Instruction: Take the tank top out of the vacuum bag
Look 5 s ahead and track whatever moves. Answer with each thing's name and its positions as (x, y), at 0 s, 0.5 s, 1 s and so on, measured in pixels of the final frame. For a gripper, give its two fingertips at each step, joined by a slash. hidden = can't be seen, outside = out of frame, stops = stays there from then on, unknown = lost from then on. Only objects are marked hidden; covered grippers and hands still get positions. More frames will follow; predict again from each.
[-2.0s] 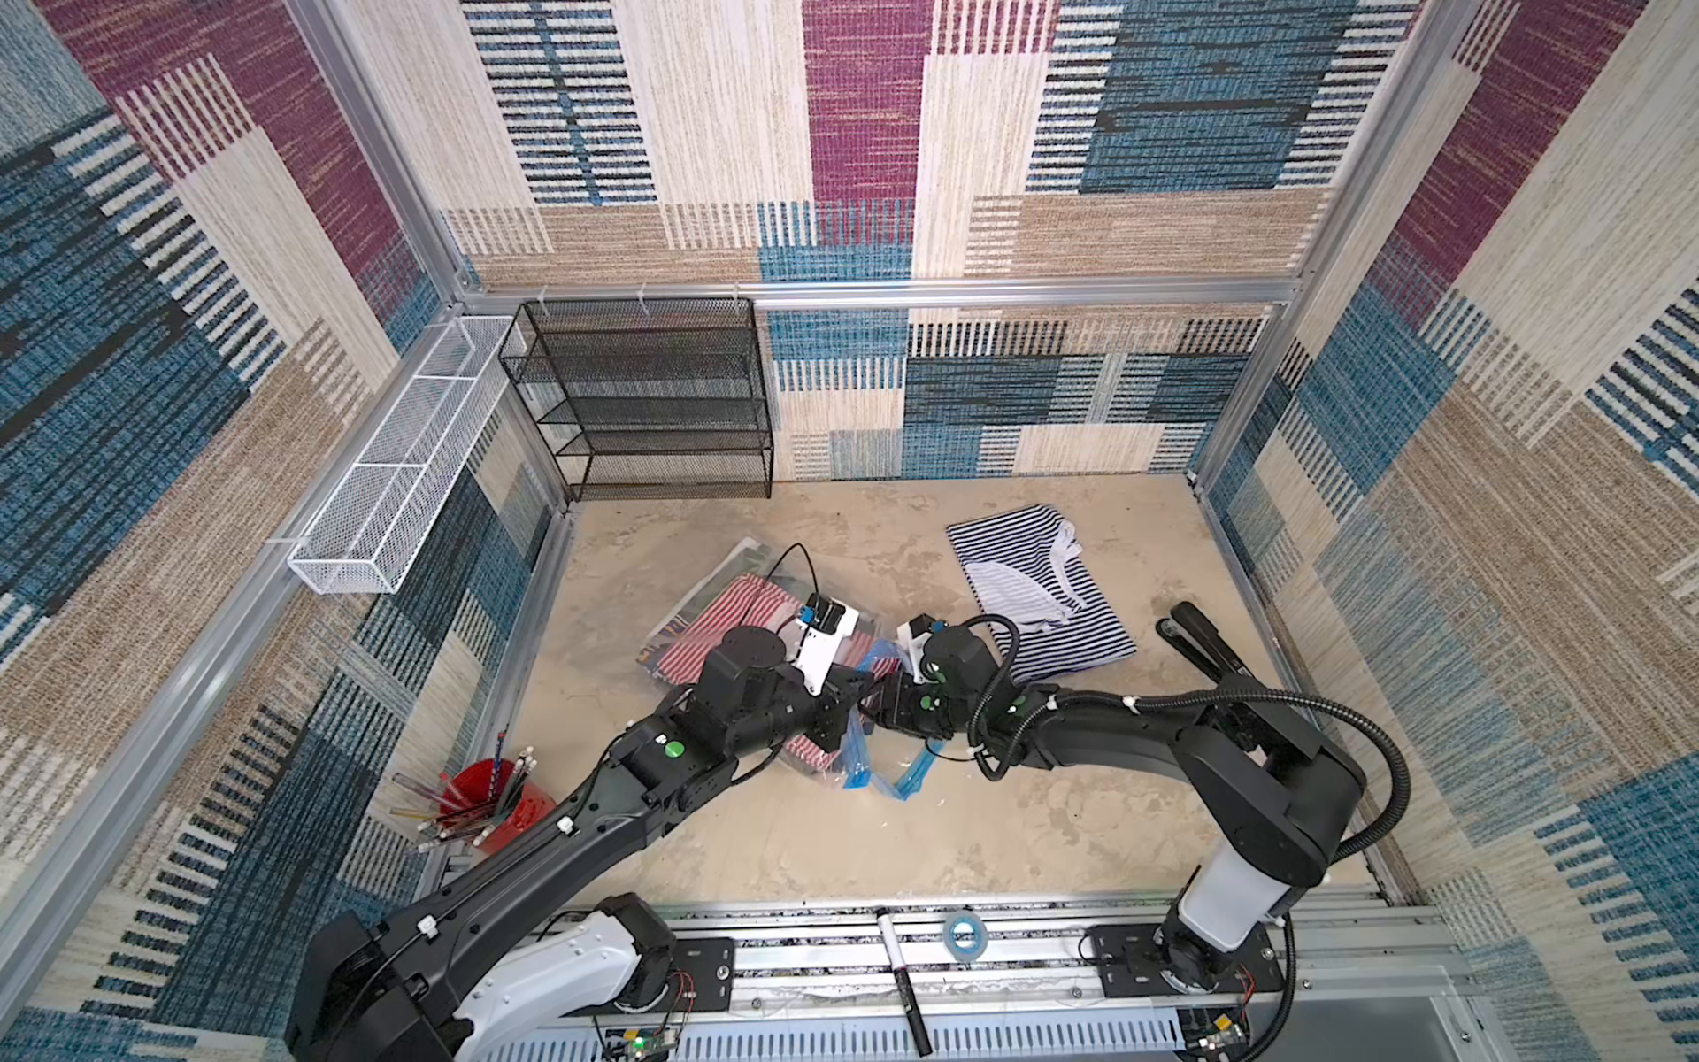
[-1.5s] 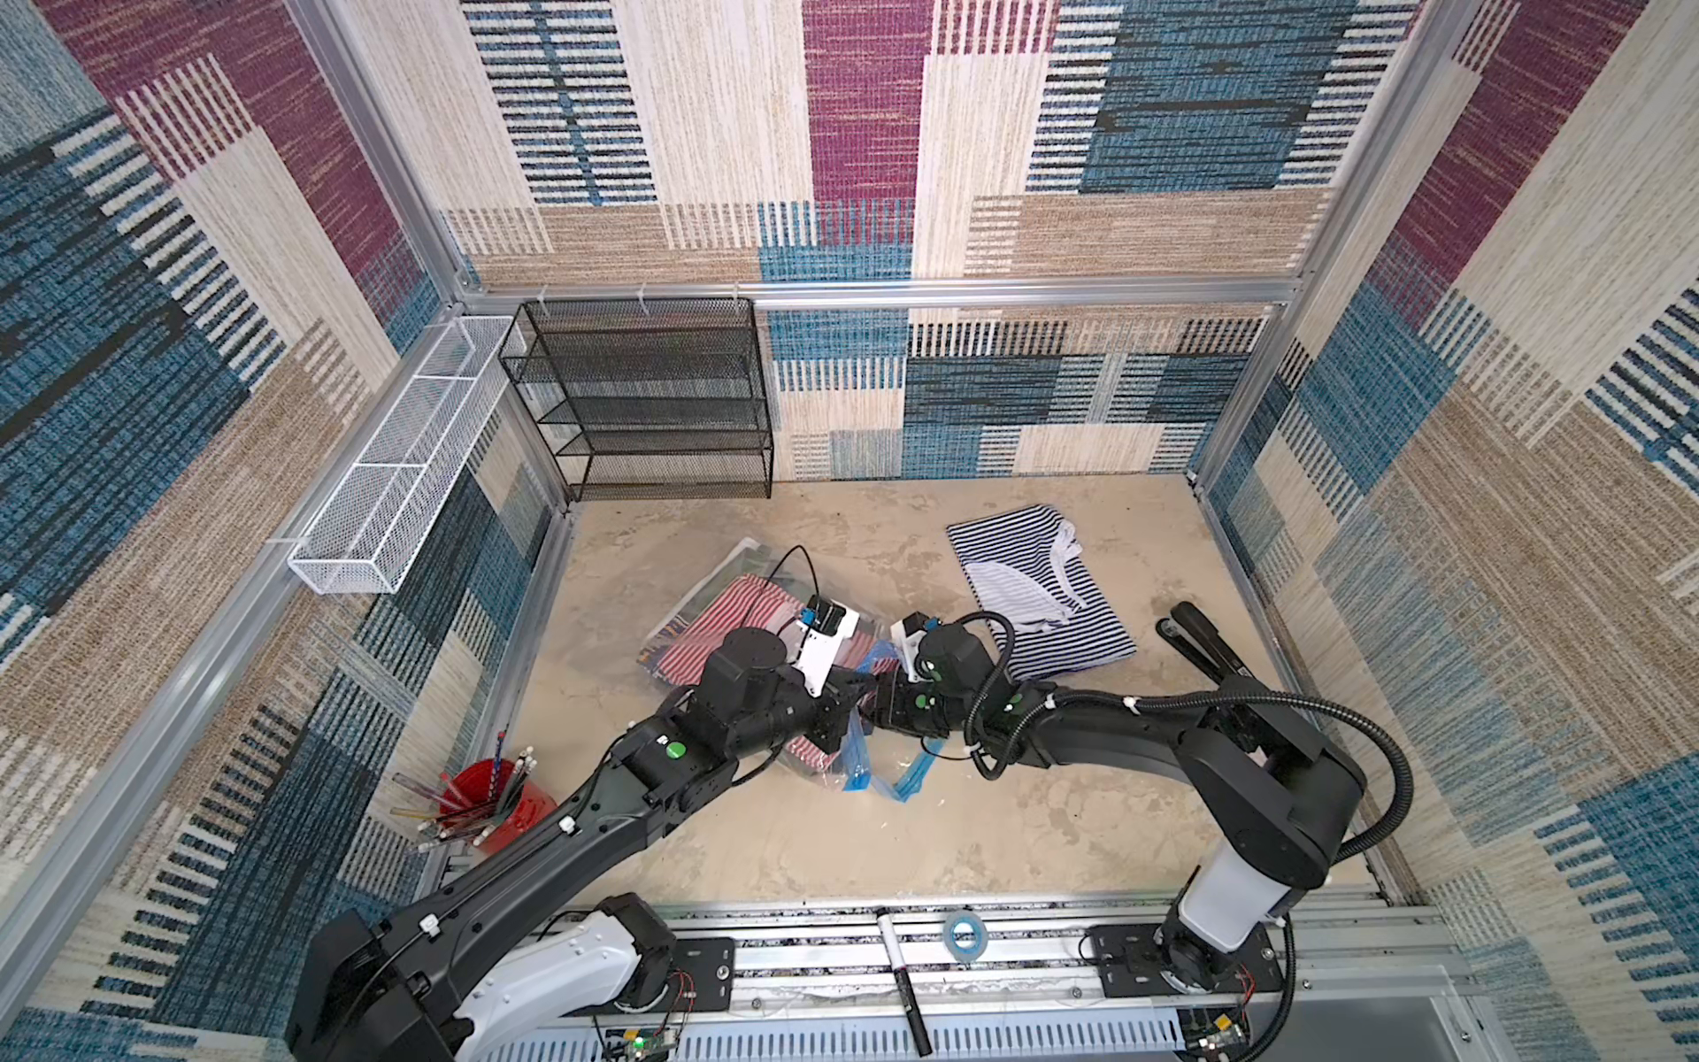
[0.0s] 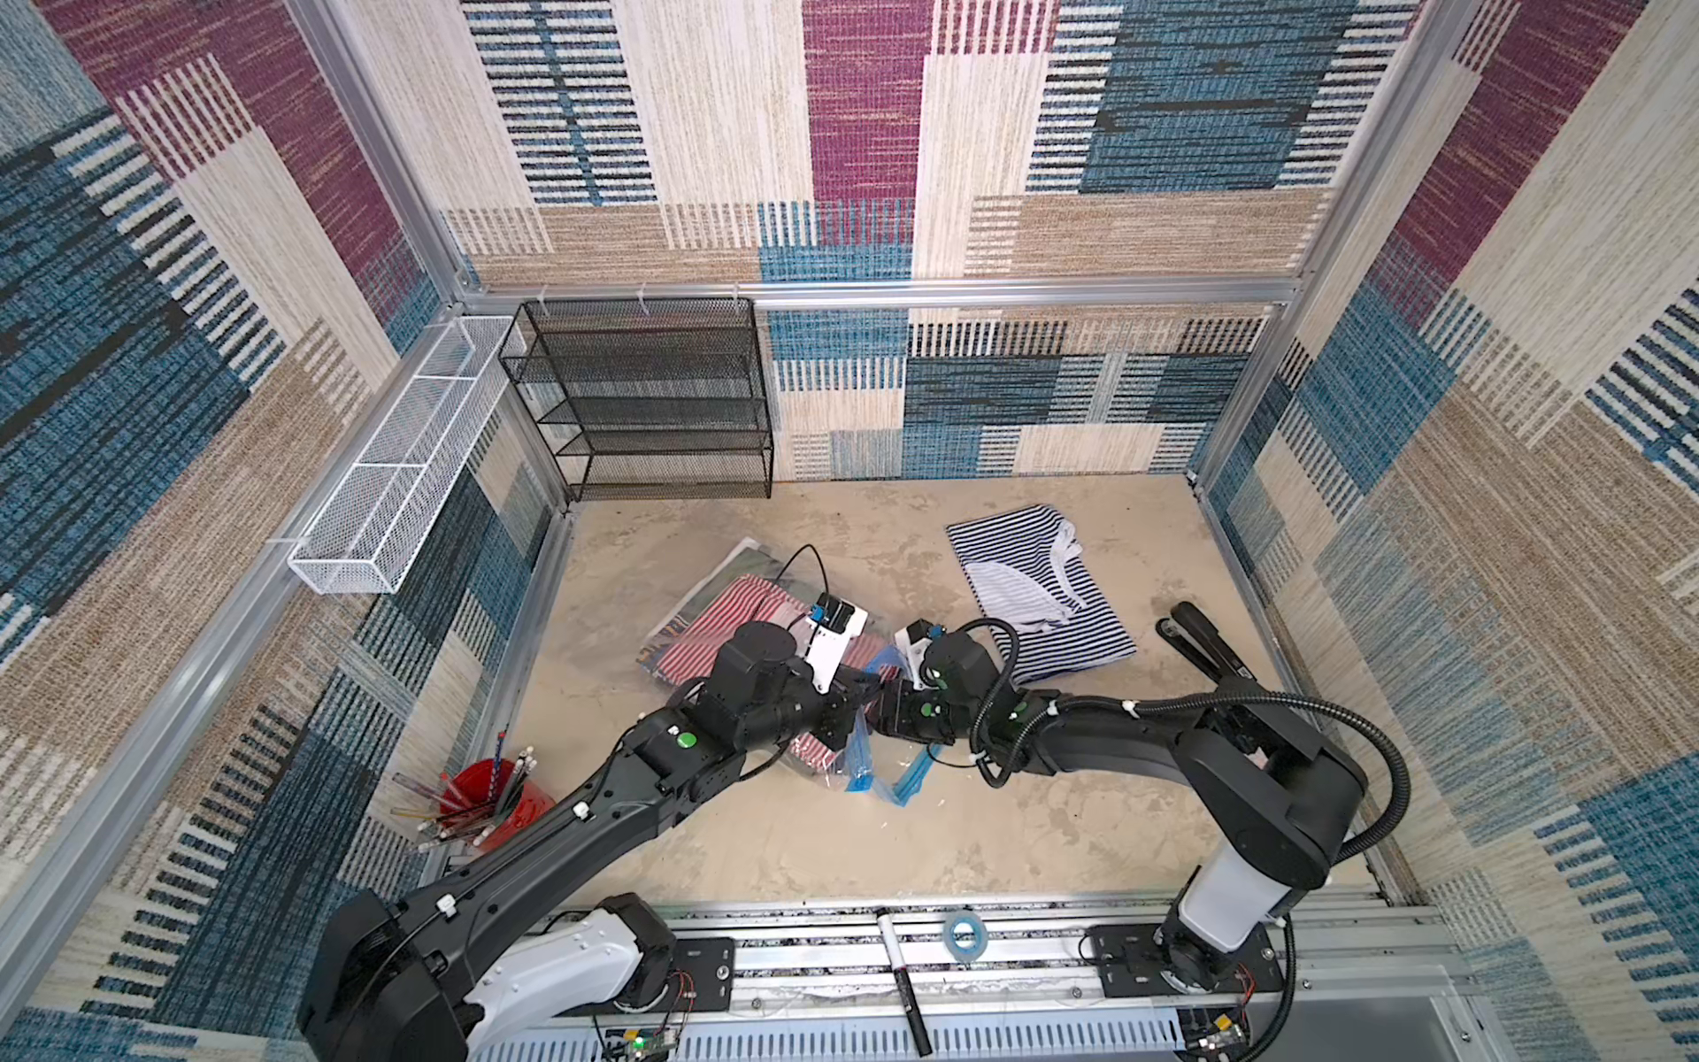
red and white striped tank top: (767, 666) (767, 666) (767, 666) (776, 660) (804, 653) stops
clear vacuum bag with blue zipper: (786, 666) (786, 666) (786, 666) (790, 658) (809, 644) stops
robot's left gripper: (879, 681)/(880, 682) (881, 681)/(881, 682) (881, 681)/(881, 681) (863, 647)/(864, 647) (907, 574)/(908, 574) (918, 611)/(919, 611) stops
robot's right gripper: (852, 709)/(871, 714) (855, 711)/(874, 716) (852, 704)/(869, 709) (857, 685)/(875, 689) (925, 630)/(946, 637) (929, 656)/(944, 657) (908, 661)/(919, 664) (898, 657)/(908, 661) stops

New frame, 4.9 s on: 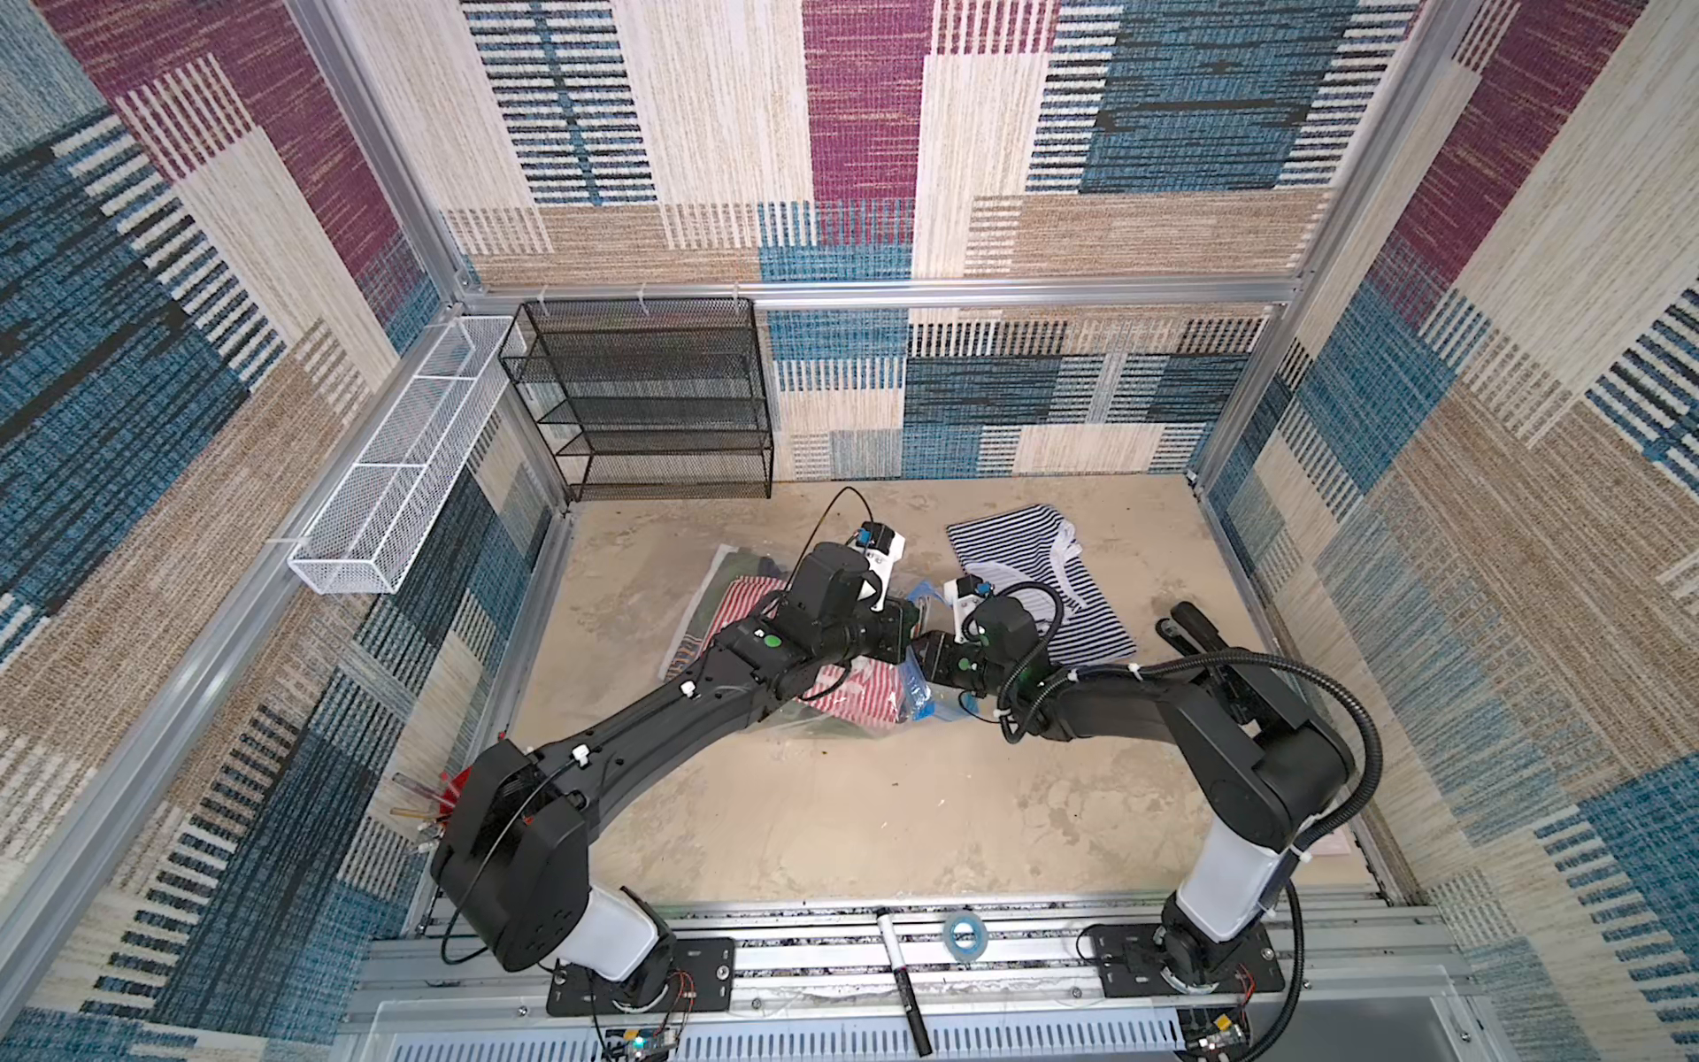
red and white striped tank top: (810, 650) (810, 650) (810, 650) (805, 653) (800, 653) (797, 653) (795, 653) (804, 651) (849, 656) (880, 671) (883, 678)
robot's left gripper: (917, 614)/(917, 614) (916, 615)/(917, 615) (915, 618)/(916, 618) (912, 621)/(913, 622) (910, 625)/(911, 626) (907, 627)/(908, 627) (906, 627)/(908, 627) (900, 622)/(901, 622) (877, 602)/(878, 602) stops
robot's right gripper: (899, 647)/(911, 651) (893, 652)/(909, 656) (897, 655)/(913, 660) (888, 658)/(904, 661) (875, 649)/(891, 652) (871, 660)/(887, 663) (855, 655)/(872, 659) (861, 645)/(863, 646) (890, 635)/(892, 636) (945, 689)/(947, 689) (928, 687)/(943, 690)

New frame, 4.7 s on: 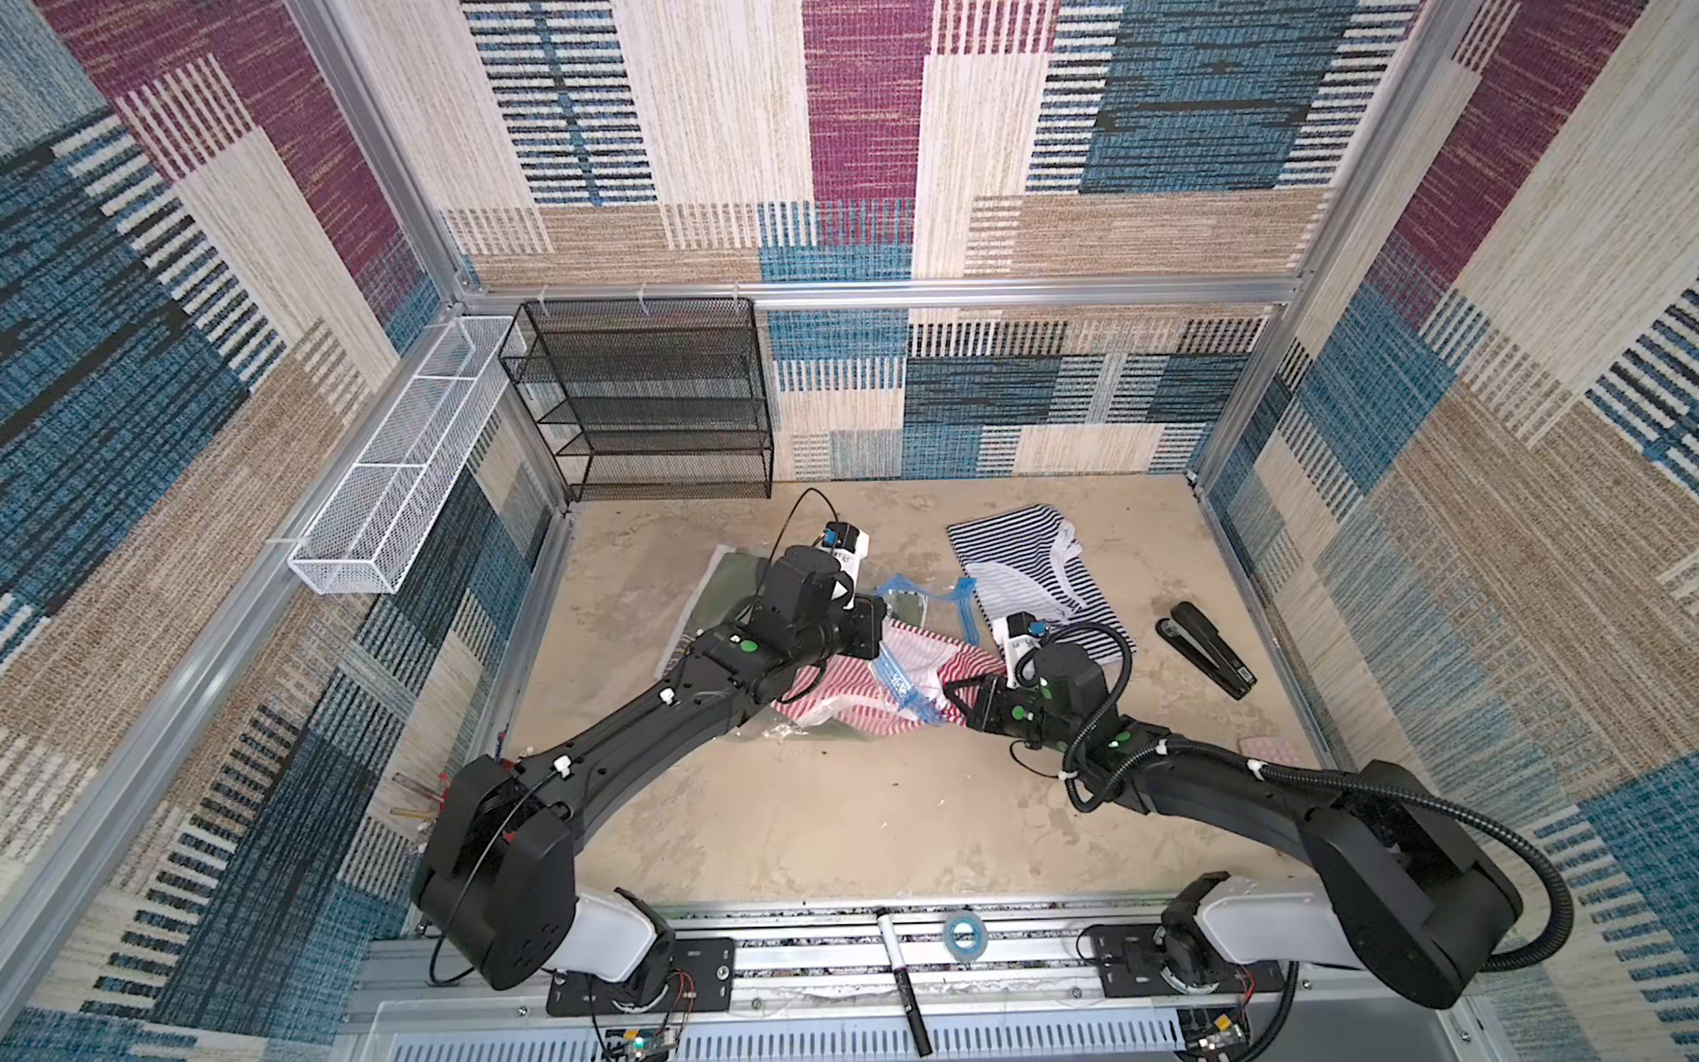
red and white striped tank top: (889, 677) (879, 679) (868, 681) (873, 672) (936, 620) (999, 568) (1031, 543) (1023, 536) (1013, 517) (1006, 492) (1001, 486)
robot's left gripper: (883, 608)/(885, 608) (878, 615)/(880, 615) (878, 618)/(879, 618) (877, 617)/(878, 617) (872, 613)/(873, 613) (847, 605)/(848, 605) (843, 604)/(844, 605) (844, 605)/(845, 605) (850, 614)/(852, 614) stops
robot's right gripper: (945, 690)/(947, 690) (918, 692)/(937, 696) (911, 681)/(931, 685) (911, 696)/(913, 697) (930, 607)/(932, 607) (1027, 520)/(1030, 522) (1068, 483)/(1071, 485) (1053, 477)/(1056, 479) (1041, 459)/(1044, 460) (1027, 431)/(1030, 432) (1020, 445)/(1023, 446)

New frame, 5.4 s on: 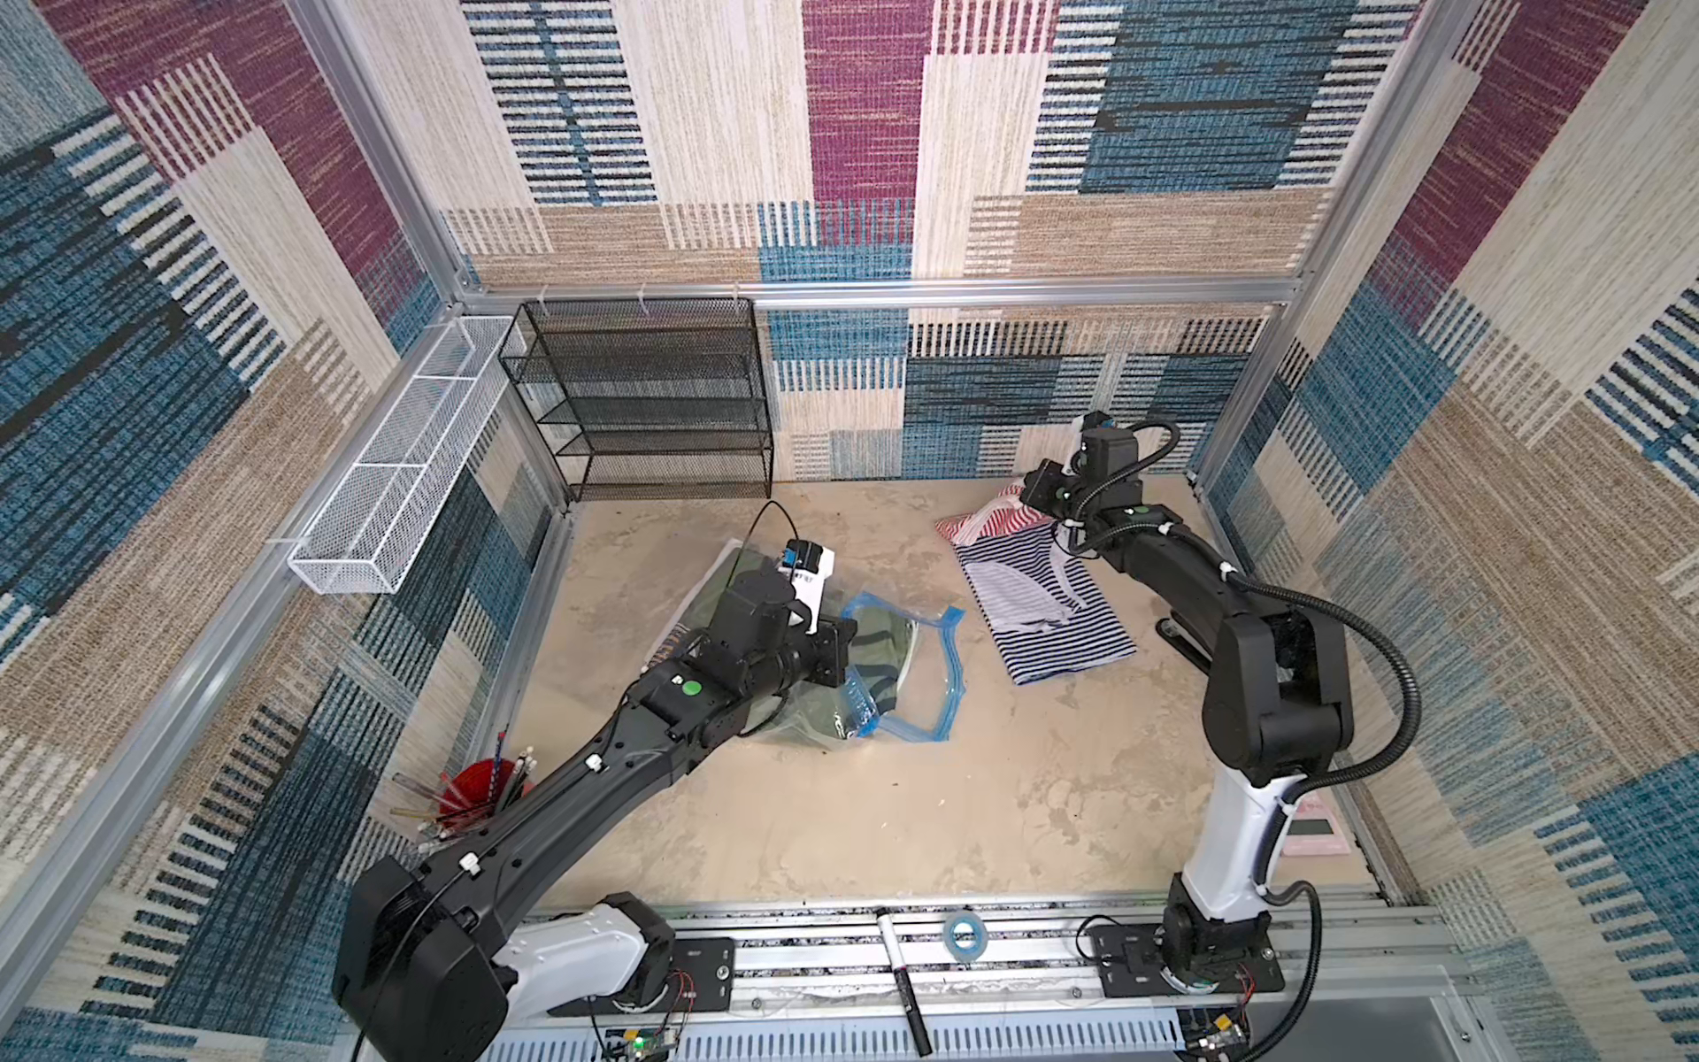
red and white striped tank top: (1001, 518) (1003, 534) (1009, 544) (1011, 566) (1017, 581) (1025, 592) stops
robot's right gripper: (1029, 476)/(1032, 477) (1042, 507)/(1045, 509) (1039, 537)/(1042, 539) (1044, 575)/(1050, 581) (1051, 610)/(1064, 623) (1100, 623)/(1136, 655) (1109, 626)/(1137, 654) (1103, 636)/(1106, 641) (1122, 600)/(1125, 603) (1033, 625)/(1060, 629) (1000, 659)/(1029, 658)

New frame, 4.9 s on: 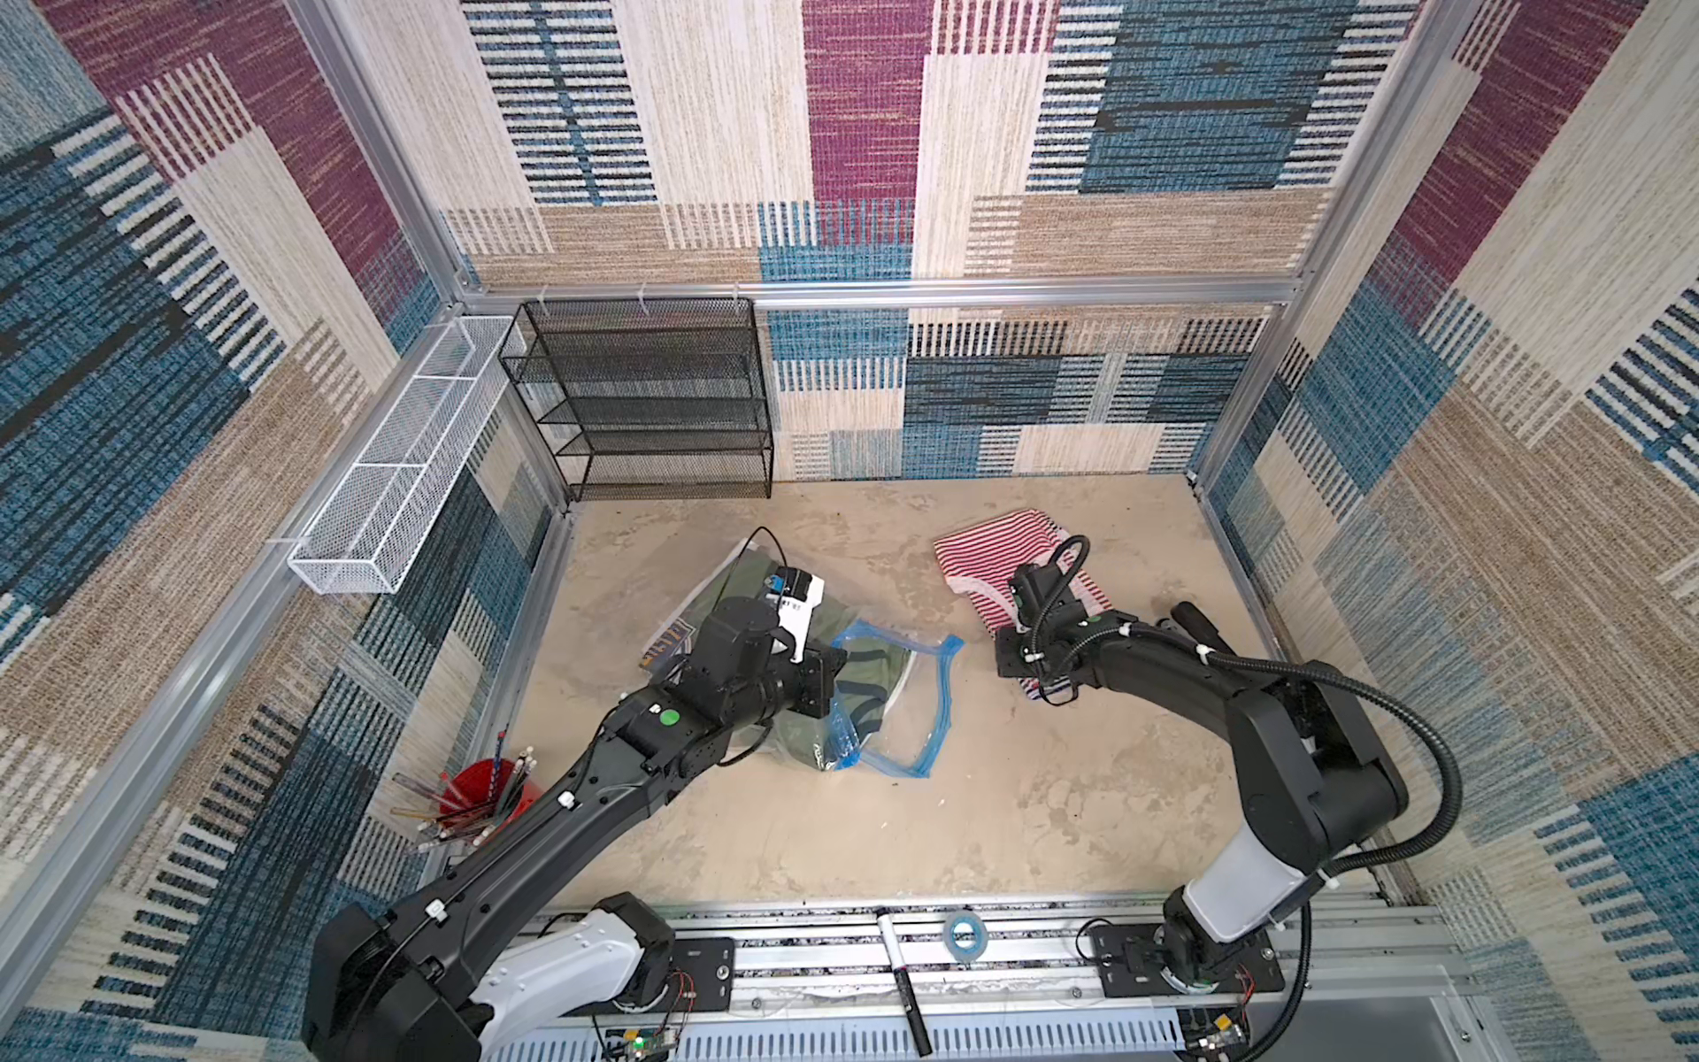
robot's left gripper: (844, 656)/(845, 656) (844, 656)/(845, 657) (845, 656)/(847, 656) (864, 620)/(865, 620) (852, 631)/(865, 642) (880, 662)/(891, 686) (896, 651)/(897, 653) (900, 557)/(902, 558) (913, 630)/(914, 631) stops
robot's right gripper: (1000, 653)/(1029, 652) (1021, 671)/(1050, 669) (1029, 662)/(1045, 661) (1029, 637)/(1031, 637) (1020, 628)/(1037, 628) (1030, 649)/(1049, 651) (1042, 658)/(1061, 660) (1019, 625)/(1030, 625) (965, 675)/(966, 674) (939, 715)/(940, 714) (903, 727)/(904, 727)

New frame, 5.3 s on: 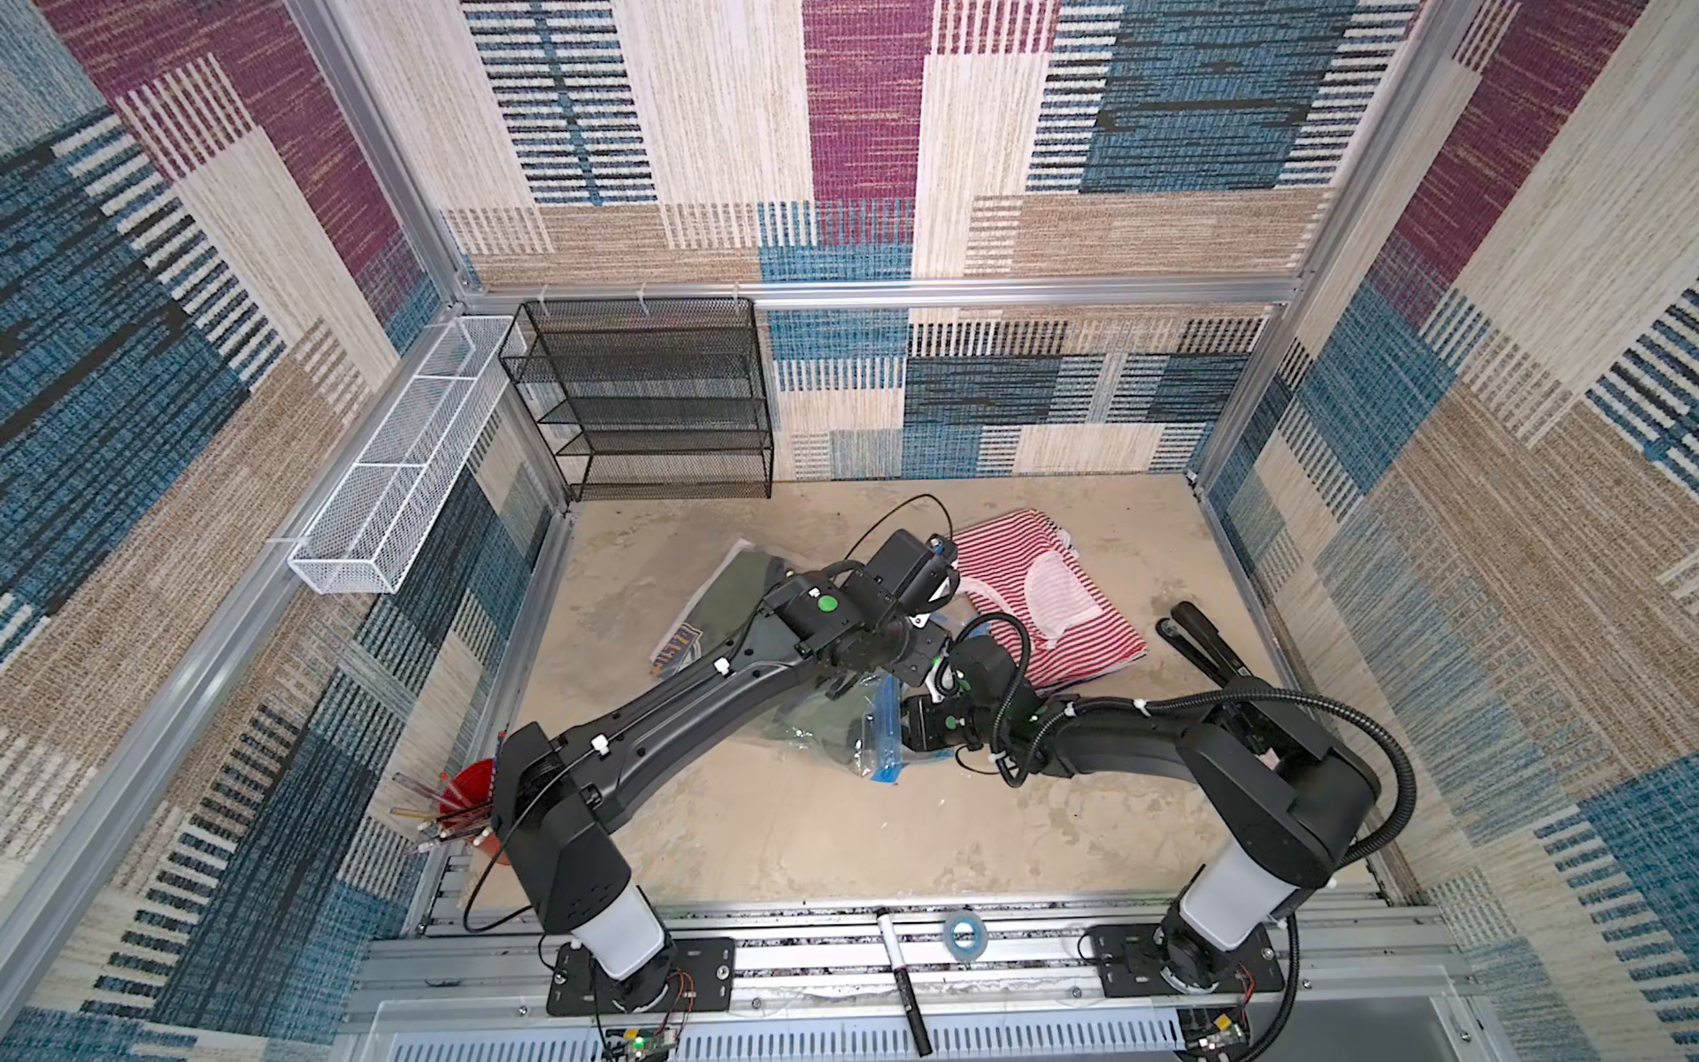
robot's right gripper: (879, 724)/(889, 722) (872, 721)/(893, 724) (868, 699)/(886, 704) (866, 702)/(880, 706) (871, 679)/(872, 679) (880, 701)/(893, 702) (873, 701)/(895, 701) (875, 701)/(896, 702) (875, 693)/(880, 693) (869, 670)/(871, 670) (867, 683)/(884, 681)

